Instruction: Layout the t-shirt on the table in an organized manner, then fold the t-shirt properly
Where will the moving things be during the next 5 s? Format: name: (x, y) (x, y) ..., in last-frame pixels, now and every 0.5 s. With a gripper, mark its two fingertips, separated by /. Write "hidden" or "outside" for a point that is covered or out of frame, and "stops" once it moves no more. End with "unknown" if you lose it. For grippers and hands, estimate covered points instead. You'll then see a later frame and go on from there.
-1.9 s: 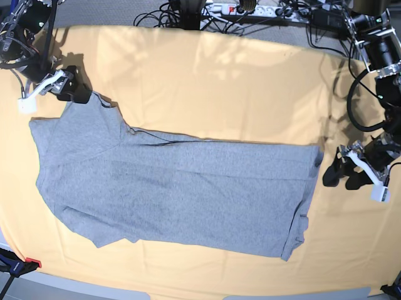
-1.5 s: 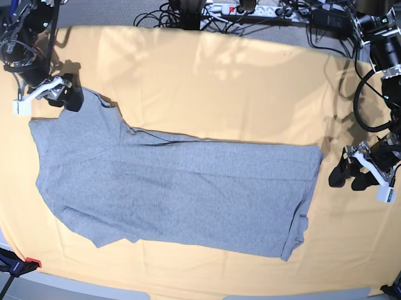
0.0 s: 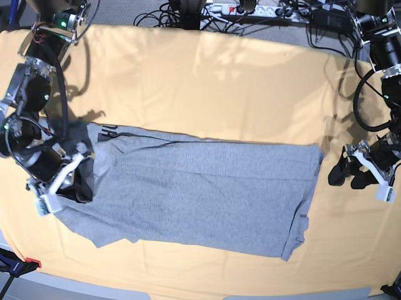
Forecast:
robot's left gripper: (355, 185)/(334, 182) (355, 184)/(334, 181) (354, 184)/(333, 181) (354, 184)/(333, 181) (343, 179)/(343, 179) (362, 151)/(361, 151) (325, 139)/(308, 138) (322, 147)/(304, 148) (310, 148)/(309, 148) (317, 189)/(316, 189) (332, 198)/(319, 197)
robot's right gripper: (94, 200)/(92, 201) (98, 208)/(96, 208) (72, 212)/(70, 212) (72, 217)/(53, 214) (40, 217)/(39, 217) (20, 206)/(20, 206) (22, 200)/(21, 199) stops

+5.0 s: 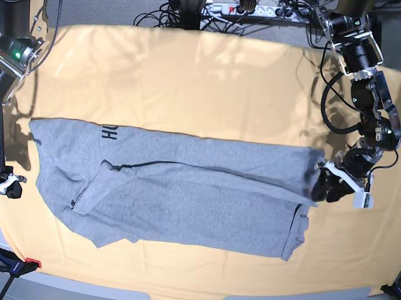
grey t-shirt: (172, 187) (172, 187) (172, 187) (172, 187) (172, 187) (172, 187) (172, 187) (172, 187) (172, 187) (172, 179) (172, 161)
robot's left gripper: (332, 198)/(319, 197) (356, 186)/(350, 187) (373, 181)/(353, 184) (380, 172)/(360, 174) (379, 174)/(360, 176) (369, 173)/(350, 177) (351, 160)/(332, 166) (330, 158)/(315, 163) (313, 165)/(304, 166) (310, 154)/(309, 154) (330, 145)/(329, 145)
robot's right gripper: (22, 200)/(21, 200) (17, 197)/(16, 197) (36, 141)/(22, 138) (37, 134)/(25, 128) (50, 133)/(41, 126) (51, 124)/(50, 124) (50, 124)/(49, 123) (50, 124)/(49, 124) (48, 123)/(47, 123) (44, 120)/(43, 119) (34, 101)/(33, 101)

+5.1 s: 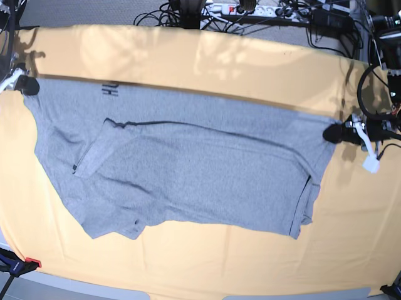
grey t-shirt: (172, 156) (175, 139) (175, 132) (175, 123) (175, 117) stops
robot's left gripper: (328, 137)/(328, 137) (338, 117)/(338, 117) (341, 110)/(340, 110) (336, 93)/(335, 93) (331, 83)/(331, 83) (335, 84)/(328, 82) (383, 129)/(372, 125) outside/(396, 177) (367, 179)/(350, 183) (338, 183)/(325, 190) (301, 187)/(288, 189)
robot's right gripper: (35, 95)/(33, 96) (38, 75)/(36, 75) (37, 68)/(36, 68) (38, 56)/(37, 56) (38, 49)/(37, 50) (43, 48)/(33, 50) (4, 70)/outside (4, 74)/outside (2, 78)/outside (2, 79)/outside outside

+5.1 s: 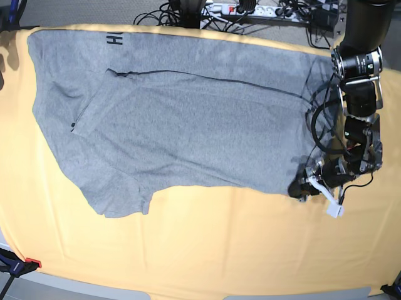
grey t-shirt: (175, 115) (175, 115) (175, 115) (175, 117) (175, 119) (177, 137) (178, 153) (175, 152) (172, 139) (172, 136) (172, 133)
robot's left gripper: (301, 189)/(293, 191) (303, 192)/(302, 192) (303, 192)/(302, 193) (303, 192)/(302, 193) (300, 199)/(300, 199) (304, 207)/(303, 207) (307, 245)/(306, 245) (286, 216)/(285, 216) (301, 201)/(301, 201) (304, 192)/(303, 192) (300, 176)/(299, 176)
robot's right gripper: outside (31, 155)/(17, 157) (54, 178)/(44, 173) (81, 180)/(73, 174) (73, 184)/(72, 184) (59, 212)/(58, 211) (59, 219)/(58, 218) (65, 207)/(64, 207) (62, 185)/(61, 185) (63, 179)/(61, 179) (56, 178)/(54, 178)

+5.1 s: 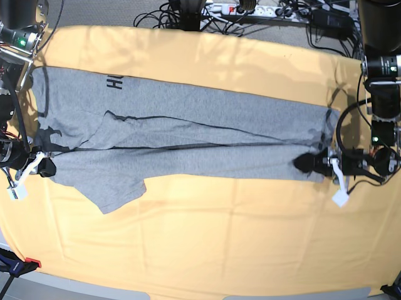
robot's left gripper: (299, 167)/(298, 167) (332, 177)/(319, 177) (330, 177)/(317, 177) (330, 178)/(317, 178) (329, 179)/(317, 180) (330, 180)/(317, 181) (330, 182)/(317, 182) (331, 182)/(319, 182) (342, 185)/(330, 186) (353, 191)/(340, 192) (353, 191)/(341, 192)
robot's right gripper: (56, 178)/(54, 178) (54, 198)/(39, 200) (89, 207)/(72, 206) (106, 193)/(93, 190) (99, 217)/(98, 217) (102, 188)/(101, 188) (100, 138)/(99, 139) (97, 119)/(96, 120) (89, 115)/(87, 116) (92, 111)/(91, 112) (90, 104)/(77, 116)

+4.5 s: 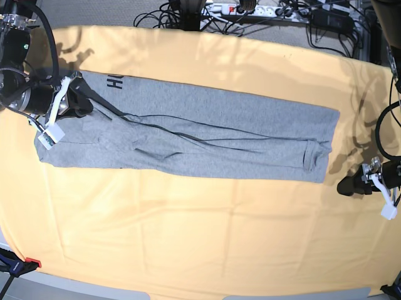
robot's right gripper: (93, 111)/(92, 113) (89, 105)/(77, 115) (89, 136)/(88, 137) (99, 128)/(99, 128) (117, 117)/(117, 118) (83, 141)/(82, 141) (107, 133)/(107, 133) (123, 137)/(123, 138) (121, 126)/(120, 126) (121, 125)/(120, 125) (115, 129)/(100, 139)

